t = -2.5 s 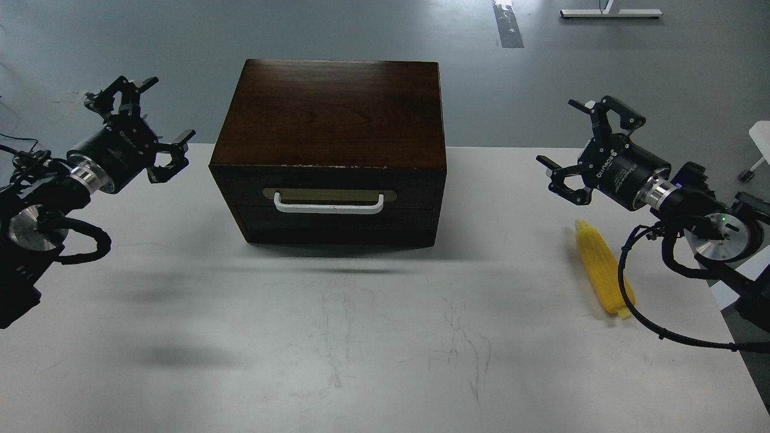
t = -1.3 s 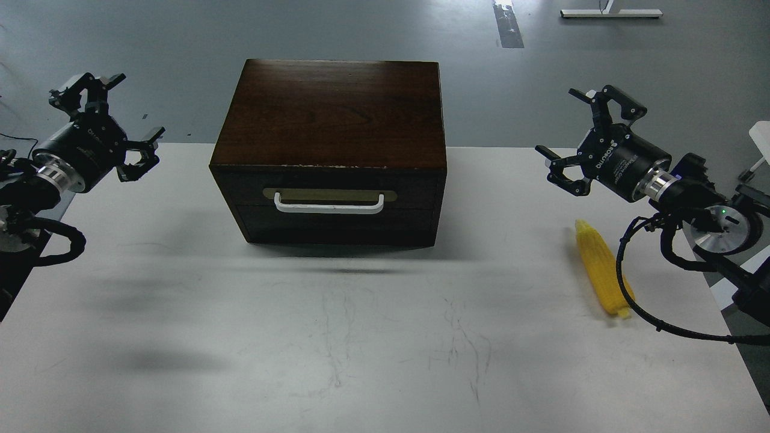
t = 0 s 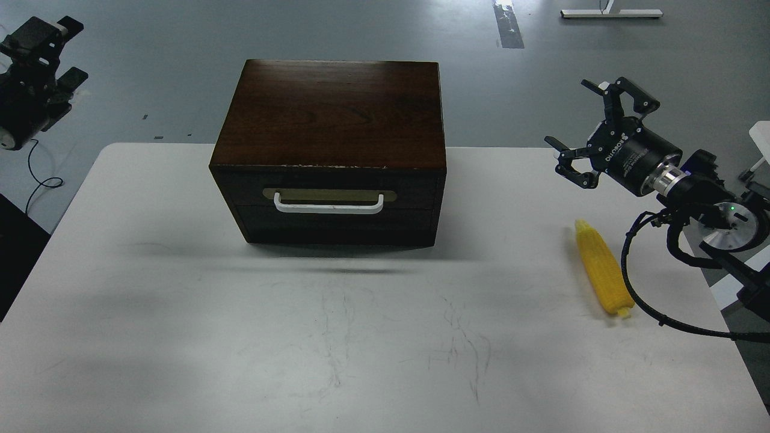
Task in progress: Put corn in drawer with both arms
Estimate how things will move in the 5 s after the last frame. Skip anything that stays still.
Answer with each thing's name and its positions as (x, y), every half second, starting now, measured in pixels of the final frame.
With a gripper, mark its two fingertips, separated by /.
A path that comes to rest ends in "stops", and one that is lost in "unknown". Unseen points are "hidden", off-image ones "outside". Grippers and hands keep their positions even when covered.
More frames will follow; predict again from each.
robot's left gripper: (66, 21)/(78, 70) outside/(124, 1) (282, 130)/(253, 78) (328, 210)/(314, 150) (340, 223)/(328, 165) (355, 224)/(344, 169) (363, 231)/(355, 187) (357, 222)/(348, 181) (355, 226)/(346, 185) (349, 243)/(341, 203) (347, 241)/(339, 200)
robot's right gripper: (583, 83)/(548, 135) (591, 85)/(556, 135) (591, 88)/(556, 138) (593, 91)/(557, 141) (590, 93)/(555, 143) (591, 96)/(556, 146) (593, 103)/(558, 152) (593, 107)/(558, 155) stops

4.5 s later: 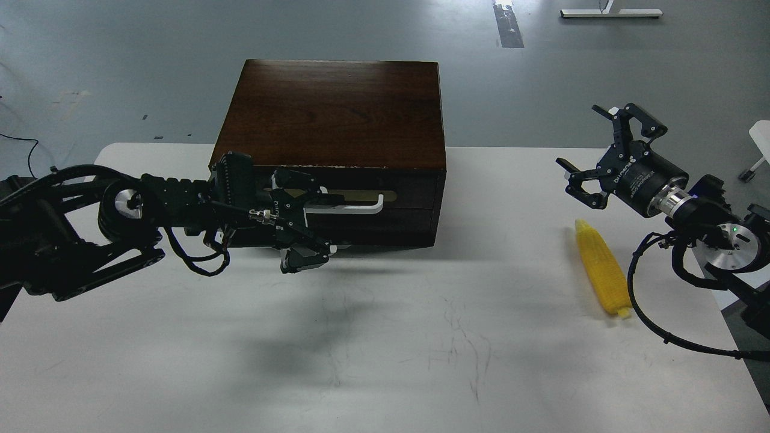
wooden drawer with white handle: (328, 197) (328, 197) (328, 197) (328, 197) (328, 200) (328, 203) (327, 210) (325, 218) (322, 222) (321, 229) (323, 233)
robot's left gripper: (349, 243)/(341, 203) (347, 241)/(339, 200) (342, 247)/(334, 205) (341, 251)/(333, 208) (346, 257)/(339, 213) (346, 268)/(340, 222) (342, 280)/(336, 233) (335, 303)/(331, 254) (328, 316)/(323, 267) (326, 332)/(322, 281) (333, 347)/(331, 293)

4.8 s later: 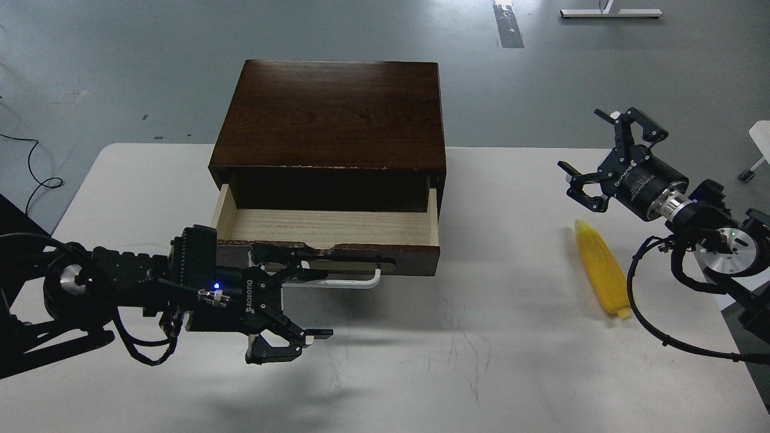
robot's left gripper: (330, 342)/(327, 289) (330, 352)/(328, 294) (322, 353)/(318, 291) (324, 348)/(321, 286) (324, 346)/(320, 284) (318, 339)/(314, 275) (298, 219)/(281, 150) outside/(142, 11) (91, 54)/(120, 107) (92, 73)/(120, 124) (83, 71)/(113, 122)
robot's right gripper: (597, 113)/(562, 160) (599, 114)/(564, 160) (600, 115)/(565, 162) (601, 115)/(567, 162) (602, 114)/(567, 161) (605, 115)/(570, 161) (601, 113)/(567, 160) (592, 114)/(563, 163) (613, 109)/(601, 160) (615, 208)/(655, 211) (584, 254)/(616, 246)

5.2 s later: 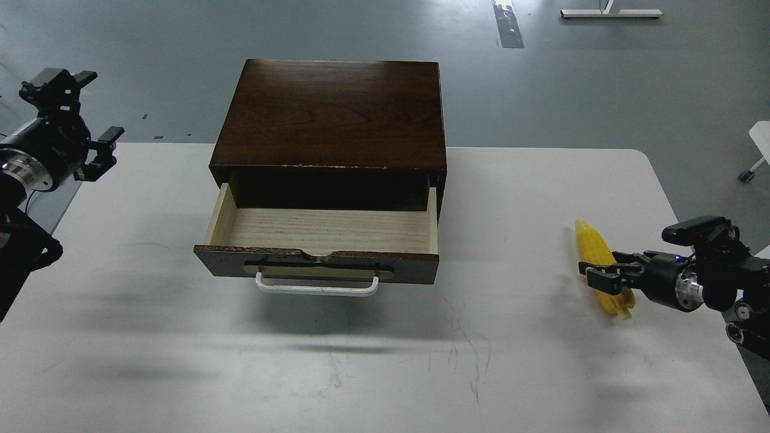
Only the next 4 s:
yellow corn cob: (604, 269) (558, 205) (476, 59) (355, 131) (339, 186) (333, 230) (331, 239) stops
robot's left gripper: (81, 71)/(111, 122) (79, 69)/(109, 120) (67, 64)/(99, 116) (52, 60)/(85, 113) (43, 59)/(76, 112) (40, 59)/(74, 112) (43, 60)/(76, 113) (59, 63)/(92, 116) (76, 75)/(109, 127)
robot's right gripper: (588, 263)/(598, 260) (548, 211)/(548, 210) (473, 54)/(474, 53) (351, 150)/(351, 149) (346, 223)/(346, 160) (344, 232)/(343, 169) (326, 138)/(352, 90) outside/(523, 41) (564, 87)/(544, 140)

